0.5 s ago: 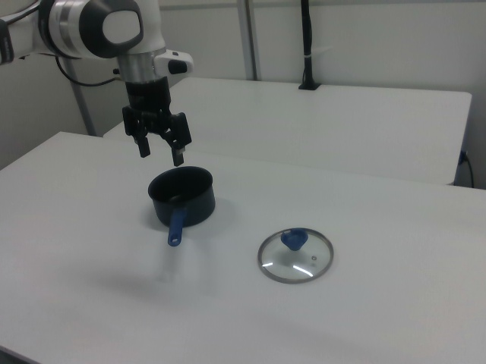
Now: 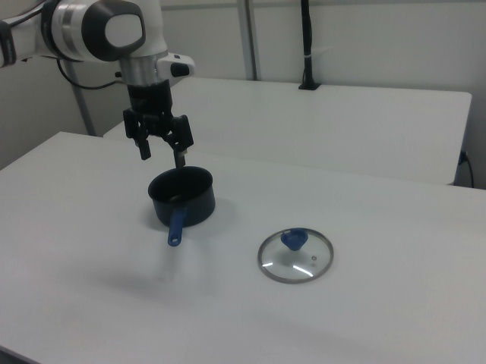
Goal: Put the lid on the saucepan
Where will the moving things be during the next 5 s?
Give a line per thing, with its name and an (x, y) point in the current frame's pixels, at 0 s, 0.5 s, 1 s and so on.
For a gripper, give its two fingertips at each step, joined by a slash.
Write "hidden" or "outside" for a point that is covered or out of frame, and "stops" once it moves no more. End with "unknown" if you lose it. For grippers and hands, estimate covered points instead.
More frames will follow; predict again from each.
glass lid with blue knob: (295, 255) (295, 255) (295, 255) (295, 255) (295, 255) (295, 255) (295, 255) (296, 255) (297, 254) (295, 250) (276, 226)
gripper: (181, 167)/(149, 160) (194, 162)/(163, 154) (198, 177)/(171, 168) (233, 187)/(204, 178) (309, 230)/(277, 218) (324, 248)/(298, 233) (314, 242)/(292, 225) (306, 250)/(285, 233) (304, 250)/(289, 239) (305, 247)/(290, 235) (295, 213)/(279, 202)

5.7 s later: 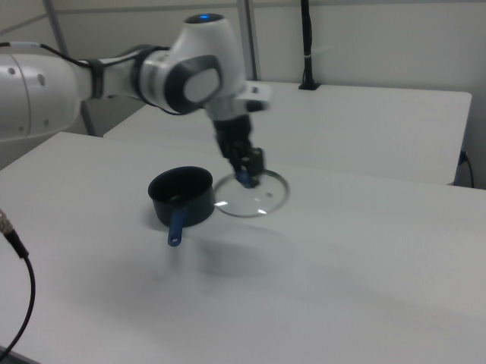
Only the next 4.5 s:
glass lid with blue knob: (251, 193) (201, 176) (189, 176) (185, 179) (180, 182) stops
gripper: (257, 186)/(242, 177) (202, 166)/(189, 159) (185, 170)/(173, 164) (188, 178)/(176, 172) (184, 176)/(173, 169) (181, 175)/(170, 169) (182, 176)/(171, 169) (184, 175)/(172, 168) (188, 163)/(171, 153) (184, 154)/(160, 142)

